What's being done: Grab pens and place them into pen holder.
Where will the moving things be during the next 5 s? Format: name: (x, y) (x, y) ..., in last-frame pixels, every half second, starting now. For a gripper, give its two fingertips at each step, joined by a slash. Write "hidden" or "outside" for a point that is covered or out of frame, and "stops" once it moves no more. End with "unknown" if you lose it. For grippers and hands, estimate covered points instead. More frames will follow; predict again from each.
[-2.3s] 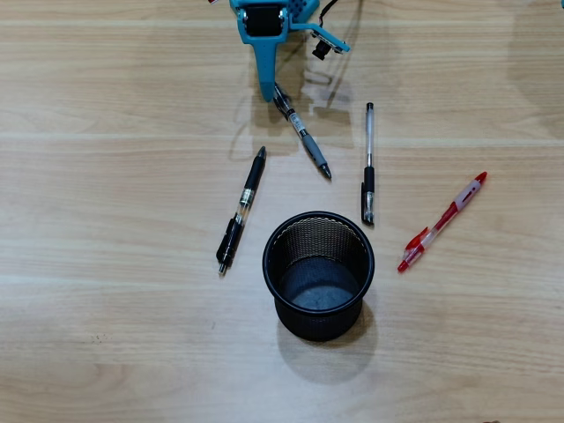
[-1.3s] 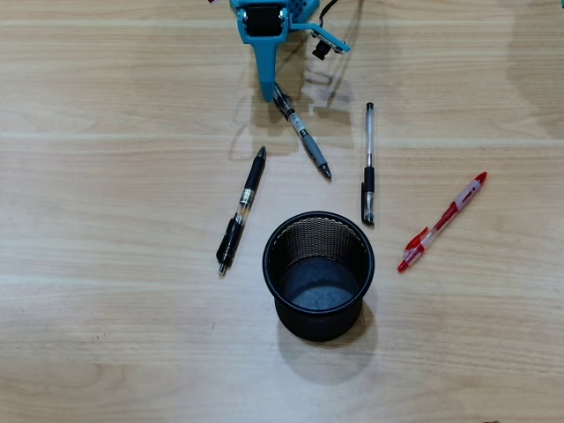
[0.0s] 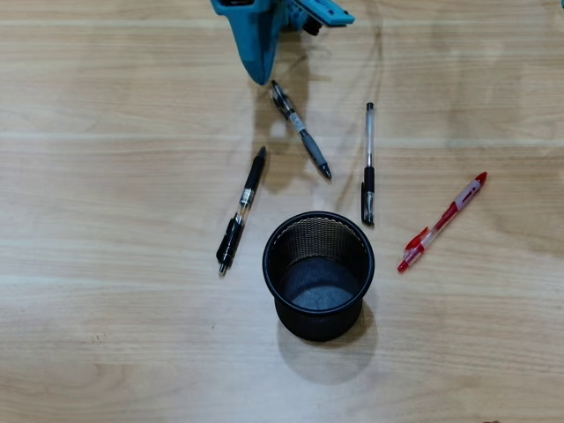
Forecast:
black retractable pen: (242, 211) (242, 211) (242, 211) (242, 211) (242, 211) (242, 211) (245, 211) (222, 169) (211, 133) (265, 157) (321, 199)
blue robot gripper: (261, 85)/(265, 82) (257, 91)/(267, 92) (240, 134)/(267, 136) (228, 169)/(265, 172) (220, 194)/(260, 198) (225, 213)/(261, 218) (236, 216)/(253, 220) (215, 177)/(231, 180) (205, 131)/(228, 136) (256, 162)/(283, 162) (310, 211)/(339, 207)

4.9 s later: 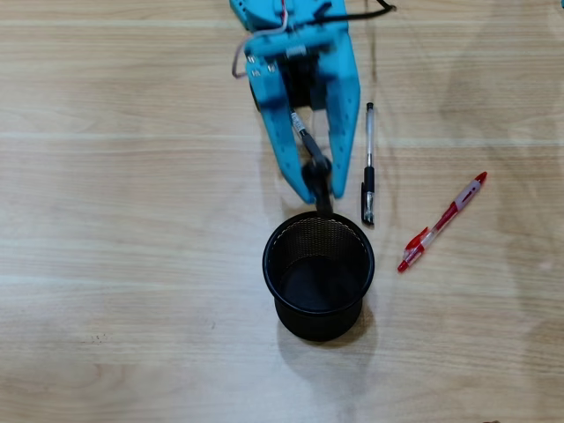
black retractable pen: (320, 188) (323, 244) (330, 282) stops
gray-grip pen: (301, 130) (301, 130) (301, 130) (301, 130) (301, 130) (301, 130) (301, 130) (301, 130) (309, 126) (302, 133) (293, 139)
blue robot gripper: (309, 202)/(338, 197) (312, 248)/(339, 247) (307, 244)/(338, 240) (303, 149)/(316, 149) (296, 82)/(305, 82) (300, 94)/(309, 93) (294, 117)/(315, 108) (291, 133)/(318, 120) (299, 136)/(318, 127) (305, 133)/(317, 128) (305, 114)/(314, 110)

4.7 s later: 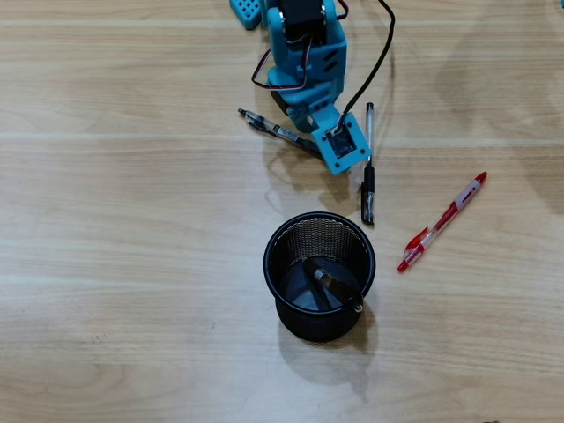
gray-grip pen: (293, 139) (293, 139) (293, 139) (293, 139) (298, 132) (298, 129) (308, 124) (322, 118) (332, 159) (334, 223) (338, 269)
blue robot gripper: (305, 132)/(316, 128) (306, 102)/(313, 99) (283, 132)/(302, 112) (287, 147)/(306, 124) (292, 142)/(302, 130) (293, 138)/(301, 128) (299, 135)/(313, 128) (311, 134)/(330, 130) (320, 176)/(343, 173) (324, 234)/(347, 230) (318, 255)/(347, 249)

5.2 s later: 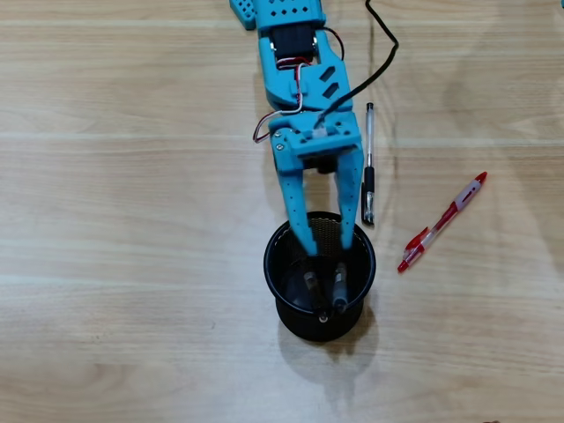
clear capped pen: (369, 164) (369, 164) (369, 164) (369, 164) (371, 165) (374, 168) (373, 168) (372, 168) (374, 162) (377, 137) (356, 130)
blue robot gripper: (314, 256)/(346, 249) (348, 150)/(359, 150) (366, 109)/(379, 108) (360, 133)/(390, 131) (358, 161)/(394, 157) (364, 185)/(398, 179) (365, 179)/(391, 175) (365, 166)/(382, 164) (367, 157)/(381, 155) (363, 135)/(382, 131) (339, 155)/(362, 152)

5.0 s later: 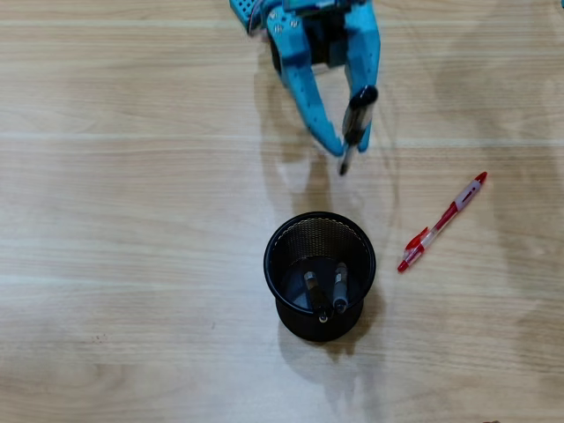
clear capped pen: (356, 130) (344, 211) (332, 277) (320, 280) stops
blue robot gripper: (339, 155)/(362, 152) (322, 218)/(354, 211) (318, 255)/(353, 247) (366, 190)/(380, 189) (436, 159)/(440, 157) (466, 179)/(463, 172) (470, 201)/(452, 180) (474, 208)/(450, 183) (478, 211)/(452, 187) (472, 205)/(450, 184) (465, 188)/(455, 178)

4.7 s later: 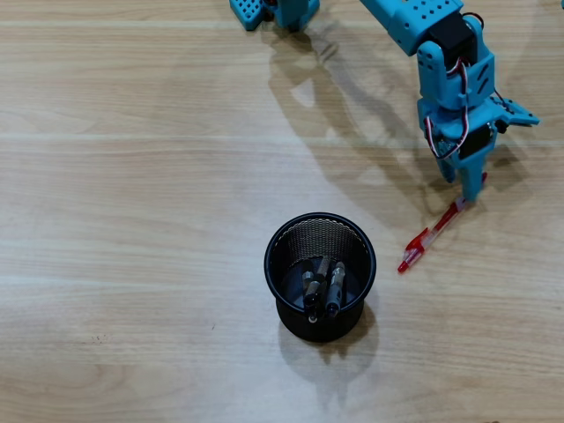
red pen: (442, 222) (442, 222) (442, 222) (442, 222) (442, 222) (442, 222) (450, 228) (469, 241) (450, 228) (409, 180) (386, 176)
blue robot gripper: (470, 199)/(450, 182) (463, 181)/(457, 176) (523, 135)/(529, 131) (487, 166)/(502, 160) (446, 188)/(478, 182) (424, 202)/(471, 200) (442, 217)/(482, 217) (464, 223)/(488, 224) (445, 205)/(461, 206) (400, 155)/(418, 155) (371, 158)/(391, 156)

